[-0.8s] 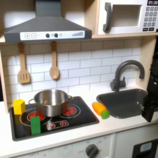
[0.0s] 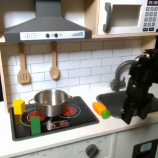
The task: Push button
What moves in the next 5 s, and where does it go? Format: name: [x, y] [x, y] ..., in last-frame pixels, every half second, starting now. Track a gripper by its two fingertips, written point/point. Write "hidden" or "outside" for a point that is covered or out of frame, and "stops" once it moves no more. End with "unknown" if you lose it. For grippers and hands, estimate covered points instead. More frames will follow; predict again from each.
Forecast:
gripper: [127, 121]/[139, 116] [108, 119]/[120, 114] [105, 114]/[113, 111] [103, 103]/[104, 103] [94, 89]/[94, 89] [85, 72]/[85, 72] [78, 63]/[78, 63] [71, 54]/[71, 54] [65, 46]/[65, 46] [61, 40]/[61, 40] [58, 36]/[58, 36]

